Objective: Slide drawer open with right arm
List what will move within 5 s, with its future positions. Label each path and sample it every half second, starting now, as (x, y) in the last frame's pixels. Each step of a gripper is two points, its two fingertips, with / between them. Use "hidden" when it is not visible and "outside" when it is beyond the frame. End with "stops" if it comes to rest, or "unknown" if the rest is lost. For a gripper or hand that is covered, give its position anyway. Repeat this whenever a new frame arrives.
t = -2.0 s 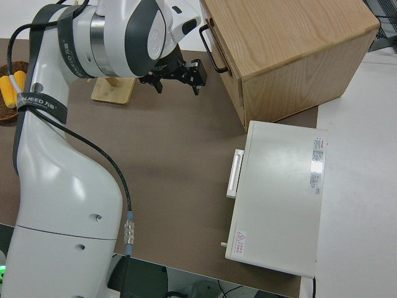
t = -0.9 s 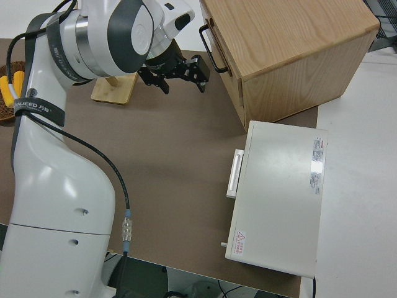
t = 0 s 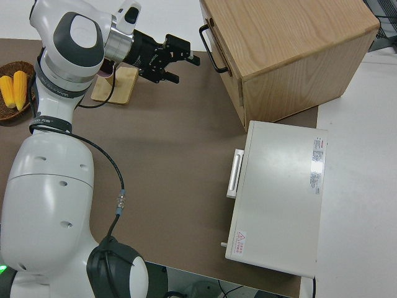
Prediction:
wooden drawer with black handle: (264, 37) (264, 37) (264, 37) (264, 37) (264, 37) (264, 37) (264, 37) (264, 37) (263, 38) (257, 40) (239, 47)
robot's right gripper: (200, 63)/(180, 80) (202, 53)/(190, 74) (204, 54)/(197, 74) (205, 48)/(204, 70) (205, 40)/(209, 63) (205, 37)/(210, 60) (211, 38)/(215, 59) (216, 42)/(218, 54) (218, 44)/(218, 48) (210, 47)/(211, 51) (188, 56)/(190, 60)

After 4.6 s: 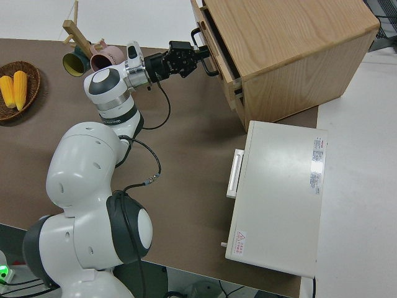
wooden drawer with black handle: (256, 41) (235, 49) (214, 57) (202, 62) (193, 65) (187, 68) (181, 70) stops
small green carton: hidden hidden (207, 71) (197, 75) (188, 78) (181, 81) (176, 83) stops
robot's right gripper: (207, 48)/(208, 52) (183, 58)/(185, 61) (164, 66)/(166, 70) (149, 74)/(151, 77) (139, 77)/(141, 81) (132, 80)/(134, 83) (129, 81)/(131, 84) (129, 81)/(132, 85) (121, 75)/(132, 91) (118, 76)/(130, 92) (112, 77)/(119, 92)

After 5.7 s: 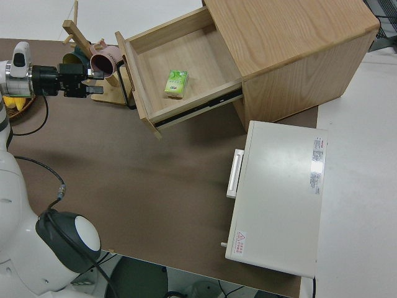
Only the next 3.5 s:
robot's right gripper: (104, 76)/(104, 90) (117, 75)/(107, 87) (141, 74)/(119, 81) (174, 77)/(143, 75) (202, 79)/(169, 72) (216, 79)/(182, 74) (213, 81)/(179, 77) (213, 85)/(179, 82)

